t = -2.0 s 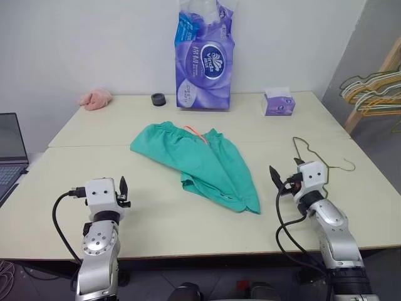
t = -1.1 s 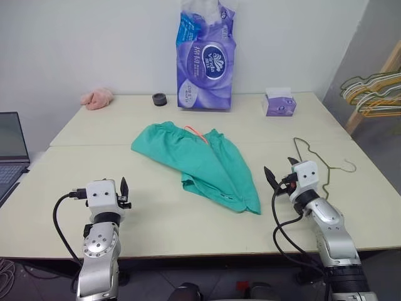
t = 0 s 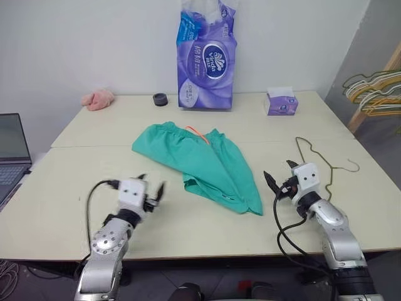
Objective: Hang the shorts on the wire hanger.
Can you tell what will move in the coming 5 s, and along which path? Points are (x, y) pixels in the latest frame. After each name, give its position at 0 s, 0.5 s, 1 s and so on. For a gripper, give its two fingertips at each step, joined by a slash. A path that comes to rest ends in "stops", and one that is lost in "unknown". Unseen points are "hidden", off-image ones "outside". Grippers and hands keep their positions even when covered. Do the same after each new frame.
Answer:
green shorts: (204, 164) (197, 164) (195, 164) (175, 159) (163, 159) (161, 158) (162, 155) (159, 161) (147, 176) (138, 182) (138, 172)
olive green wire hanger: (322, 166) (314, 164) (310, 163) (306, 161) (301, 159) (298, 157) (296, 157) (291, 157) (293, 157) (300, 159) (297, 159)
left gripper: (146, 174)/(165, 182) (206, 187)/(217, 213) (215, 198)/(218, 205) (160, 171)/(163, 174) (141, 166)/(143, 168) (143, 167)/(146, 170) (156, 171)/(158, 174) (157, 188)/(160, 190) (119, 210)/(121, 213) (87, 211)/(89, 215) (88, 189)/(91, 200)
right gripper: (263, 171)/(286, 161) (253, 219)/(264, 194) (253, 213)/(265, 188) (241, 187)/(250, 161) (211, 172)/(212, 148) (205, 165)/(203, 148) (214, 154)/(213, 147) (229, 158)/(228, 150) (230, 179)/(229, 159) (224, 184)/(222, 157) (214, 172)/(212, 146)

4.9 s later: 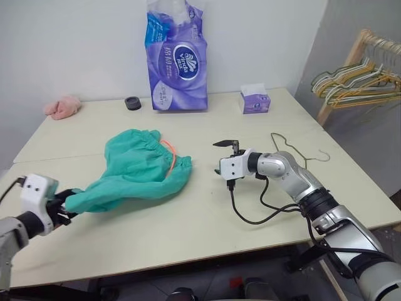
green shorts: (137, 172) (142, 175) (141, 176) (143, 175) (142, 176) (136, 179) (124, 185) (120, 189) (125, 190) (134, 187) (145, 186)
olive green wire hanger: (298, 159) (296, 158) (293, 158) (295, 159) (293, 158) (287, 156) (283, 157) (281, 158) (282, 159) (287, 160) (289, 160)
left gripper: (80, 191)/(83, 196) (121, 184)/(122, 216) (106, 155)/(124, 179) (95, 145)/(108, 178) (100, 153)/(117, 177) (100, 157)/(120, 170) (88, 162)/(109, 172) (88, 175)/(108, 187) (99, 181)/(119, 197) (120, 184)/(141, 201) (133, 170)/(152, 187)
right gripper: (214, 170)/(212, 144) (212, 178)/(210, 152) (210, 182)/(209, 156) (209, 187)/(209, 160) (213, 175)/(211, 150) (204, 172)/(197, 152) (168, 190)/(161, 178) (165, 186)/(162, 182) (181, 186)/(179, 178) (194, 210)/(190, 186) (213, 216)/(210, 193)

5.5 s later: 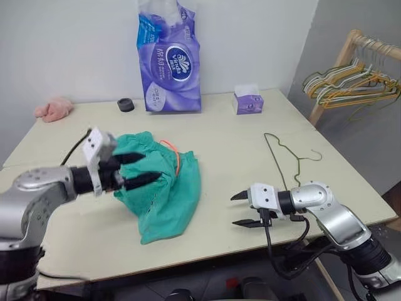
green shorts: (157, 184) (156, 183) (155, 183) (163, 191) (175, 203) (177, 208) (178, 210) (180, 208) (183, 202) (197, 196) (199, 197)
olive green wire hanger: (290, 159) (290, 159) (290, 159) (287, 158) (281, 157) (280, 157) (279, 156) (282, 157) stops
left gripper: (146, 156)/(162, 174) (173, 157)/(186, 169) (180, 162)/(190, 172) (194, 182)/(199, 188) (215, 211)/(218, 215) (210, 218)/(213, 225) (193, 196)/(198, 217) (166, 195)/(171, 216) (161, 186)/(170, 208) (159, 190)/(169, 216) (164, 210)/(172, 238)
right gripper: (232, 223)/(230, 199) (229, 223)/(227, 200) (220, 196)/(223, 173) (232, 183)/(237, 162) (252, 178)/(258, 158) (258, 190)/(262, 168) (250, 205)/(251, 182) (240, 216)/(235, 198) (234, 197)/(231, 189) (240, 179)/(239, 176) (242, 182)/(240, 179)

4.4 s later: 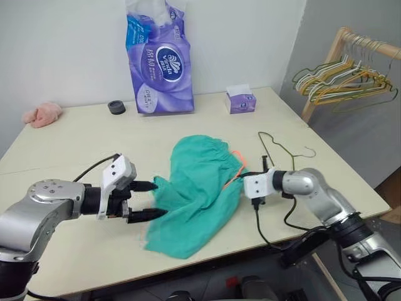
green shorts: (197, 196) (199, 196) (201, 197) (201, 190) (203, 186) (195, 104) (183, 140) (182, 173) (190, 196) (191, 209) (188, 214)
olive green wire hanger: (284, 157) (285, 157) (286, 157) (287, 158) (286, 157) (279, 151) (273, 149) (280, 152) (282, 155) stops
left gripper: (159, 186)/(168, 211) (163, 206)/(171, 233) (168, 225)/(174, 255) (156, 204)/(159, 222) (138, 181)/(140, 186) (133, 50)/(135, 54) (116, 151)/(117, 155) (121, 215)/(121, 223) (137, 243)/(137, 261) (156, 222)/(159, 245) (177, 170)/(185, 192)
right gripper: (240, 178)/(239, 176) (241, 181)/(240, 178) (243, 184)/(242, 181) (249, 184)/(247, 181) (262, 189)/(261, 186) (239, 89)/(238, 85) (224, 148)/(221, 144) (231, 191)/(227, 186) (252, 222)/(242, 211) (268, 213)/(265, 201) (282, 178)/(294, 166)

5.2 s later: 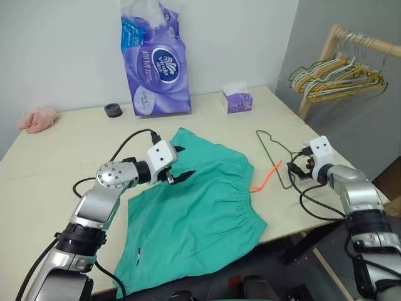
olive green wire hanger: (282, 156) (268, 150) (269, 150) (270, 151) (271, 144) (237, 132) (212, 141) (218, 140) (223, 140) (206, 149) (193, 144)
left gripper: (185, 149)/(196, 171) (199, 157)/(206, 183) (190, 159)/(197, 184) (189, 153)/(196, 178) (176, 133)/(190, 155) (162, 131)/(177, 150) (159, 148)/(171, 166) (157, 153)/(169, 169) (154, 157)/(166, 172) (157, 160)/(165, 179) (169, 170)/(175, 189)
right gripper: (288, 164)/(306, 152) (281, 157)/(298, 147) (269, 158)/(282, 142) (269, 160)/(275, 150) (278, 151)/(280, 148) (255, 131)/(256, 128) (230, 134)/(229, 131) (233, 136)/(233, 133) (237, 138)/(236, 135) (224, 144)/(224, 141) (217, 142)/(217, 139)

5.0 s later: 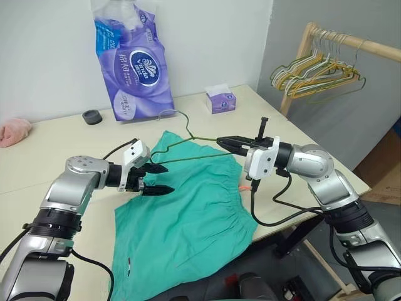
olive green wire hanger: (193, 144) (234, 144) (213, 149) (202, 145) (200, 147) (204, 148) (216, 162) (219, 169) (219, 174) (237, 159) (297, 194)
left gripper: (169, 170)/(175, 189) (150, 171)/(157, 182) (155, 149)/(165, 169) (170, 159)/(175, 182) (177, 166)/(180, 175) (179, 172)/(180, 176) (184, 178)/(185, 182) (187, 182)/(188, 185) (187, 184)/(188, 187) (159, 134)/(169, 145) (174, 166)/(179, 180)
right gripper: (217, 142)/(217, 139) (249, 142)/(248, 139) (232, 145)/(232, 142) (223, 142)/(223, 138) (222, 144)/(222, 140) (231, 163)/(230, 152) (251, 182)/(256, 153) (251, 187)/(252, 172) (251, 186)/(252, 182) (263, 193)/(264, 190) (310, 245)/(311, 241)

